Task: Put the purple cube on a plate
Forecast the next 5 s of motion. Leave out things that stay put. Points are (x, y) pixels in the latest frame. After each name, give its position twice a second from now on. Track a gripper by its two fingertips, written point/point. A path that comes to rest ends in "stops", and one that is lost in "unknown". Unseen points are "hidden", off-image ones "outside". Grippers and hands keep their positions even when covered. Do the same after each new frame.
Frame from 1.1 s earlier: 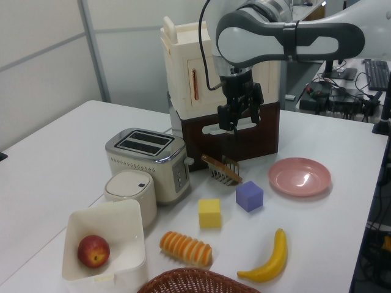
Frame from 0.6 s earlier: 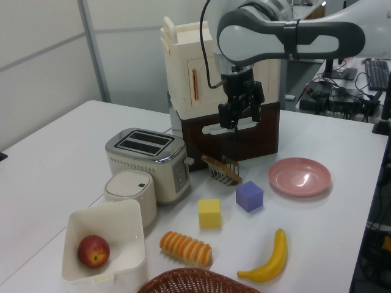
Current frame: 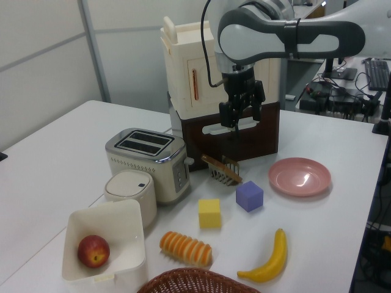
gripper: (257, 121)/(237, 137) (257, 121)/(237, 137) (257, 121)/(237, 137) (257, 121)/(237, 137) (257, 122)/(238, 139) (259, 130)/(240, 146) (262, 144)/(241, 158) (268, 153)/(248, 166) (265, 159)/(244, 172) (266, 166)/(246, 180) (265, 177)/(246, 191)

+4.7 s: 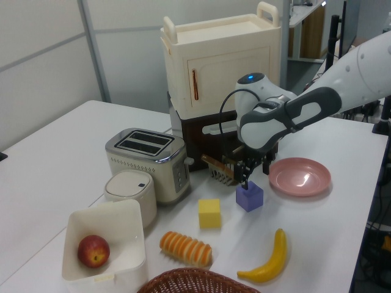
purple cube: (249, 196) (249, 196) (249, 196) (250, 195) (253, 189) (268, 167) (291, 152) (300, 158) (301, 167) (301, 173) (301, 173)
gripper: (266, 174)/(246, 187) (264, 177)/(245, 191) (262, 178)/(243, 192) (259, 183)/(241, 198) (256, 189)/(245, 198) (276, 158)/(263, 164) (300, 147)/(287, 152) (307, 154)/(294, 160) (308, 160)/(295, 166) (312, 156)/(290, 166) (295, 137)/(273, 148)

